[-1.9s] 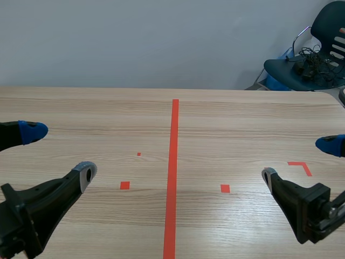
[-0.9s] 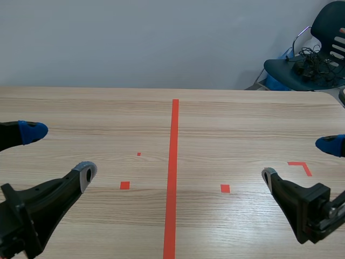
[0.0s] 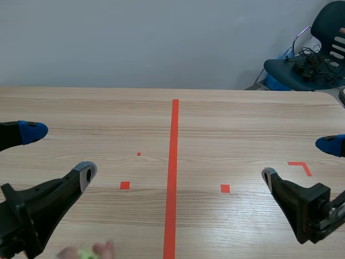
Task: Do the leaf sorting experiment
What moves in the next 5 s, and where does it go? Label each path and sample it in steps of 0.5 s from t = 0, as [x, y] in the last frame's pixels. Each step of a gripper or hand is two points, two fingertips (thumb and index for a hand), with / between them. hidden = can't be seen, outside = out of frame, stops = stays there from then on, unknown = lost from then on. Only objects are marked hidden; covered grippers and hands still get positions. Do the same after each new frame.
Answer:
white maple leaf card on green block: [86, 257] [136, 199] [156, 176] [156, 176] [156, 176] [155, 177] [175, 170] [279, 125] [330, 151] [338, 166] [338, 168]
white fern card on red block: hidden hidden hidden hidden hidden hidden hidden hidden [100, 250] [159, 195] [174, 182]
human hand: [71, 249]/[98, 246] [126, 204]/[144, 185] outside outside outside outside outside outside [81, 242]/[125, 242] [140, 202]/[184, 201] outside
robot's right gripper: [263, 166]/[315, 140] [263, 166]/[315, 140] [263, 166]/[315, 140] [237, 146]/[284, 118] [159, 189]/[195, 159] [125, 190]/[152, 169] [154, 175]/[157, 172] [296, 119]/[300, 118] [343, 147]/outside outside outside

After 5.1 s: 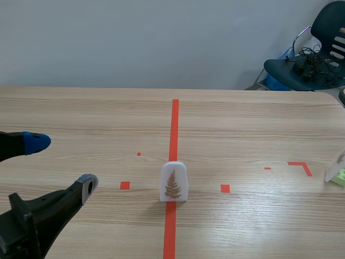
white fern card on red block: [174, 182] [174, 182] [174, 183] [159, 177] [80, 139] [27, 148] [12, 165] [12, 166] hidden [12, 166] [12, 166]
human hand: outside outside outside outside outside outside outside outside [138, 204]/[180, 197] [128, 220]/[179, 224] outside
robot's left gripper: [50, 144]/[92, 175] [94, 171]/[127, 201] [159, 174]/[190, 203] [180, 180]/[181, 181] [116, 124]/[117, 124] [16, 148]/[17, 148] outside/[20, 140] [10, 78]/[44, 96] [56, 108]/[89, 138] [57, 111]/[89, 142] [57, 111]/[89, 142]
robot's right gripper: outside outside outside outside outside outside outside outside [337, 132]/outside [202, 179]/[238, 140] [145, 216]/[178, 181]

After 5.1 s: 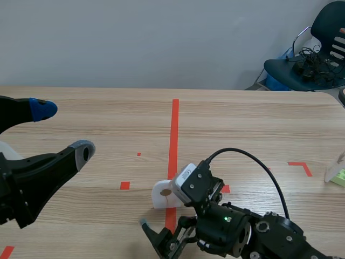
white round leaf card on yellow block: [167, 194] [175, 184] [232, 180] [302, 177] [330, 182] stops
white fern card on yellow block: hidden hidden hidden hidden hidden [161, 180] [166, 166] [167, 158] [166, 159] [163, 157] [157, 150]
robot's left gripper: [57, 111]/[89, 142] [56, 111]/[89, 142] [56, 111]/[89, 142] [56, 111]/[89, 142] [56, 111]/[89, 142] [56, 111]/[88, 142] [53, 126]/[84, 155] [102, 153]/[131, 182] [154, 150]/[182, 179] [171, 150]/[180, 158] [169, 150]/[169, 150]
robot's right gripper: [141, 216]/[171, 184] [160, 194]/[163, 191] [290, 147]/[295, 146] [320, 171]/[324, 171] [326, 177]/outside outside outside outside stops

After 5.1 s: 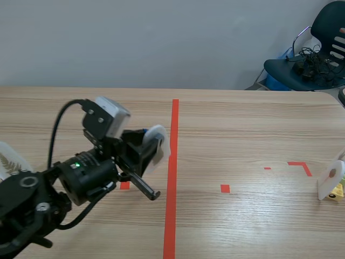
white fern card on yellow block: [156, 149] [59, 168] [34, 178] [30, 175] stops
white ginkgo leaf card: hidden hidden hidden hidden [145, 202] [154, 185] [154, 185] [154, 185] [153, 187] [149, 190] [203, 182]
human hand: outside outside outside outside [115, 203]/[184, 189] [130, 193]/[191, 187] [108, 236]/[158, 233] outside outside outside outside
robot's left gripper: [157, 135]/[157, 135] [50, 157]/[50, 157] [28, 164]/[28, 164] [7, 133]/[44, 134] [46, 64]/[87, 93] [88, 112]/[126, 146] [81, 118]/[116, 155] stops
robot's right gripper: outside outside outside outside outside outside outside [280, 170]/[316, 140] [162, 185]/[201, 152] [126, 204]/[148, 184] [156, 177]/[159, 174]

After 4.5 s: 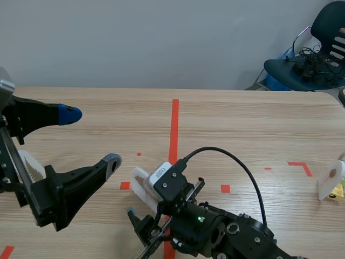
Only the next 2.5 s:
white ginkgo leaf card: [149, 190] [203, 182] [258, 174] [302, 180] [322, 188] [325, 189]
robot's right gripper: [126, 204]/[148, 184] [156, 177]/[159, 174] [256, 156]/[261, 154] [300, 178]/[304, 178] [321, 183]/[337, 184] [302, 113]/outside

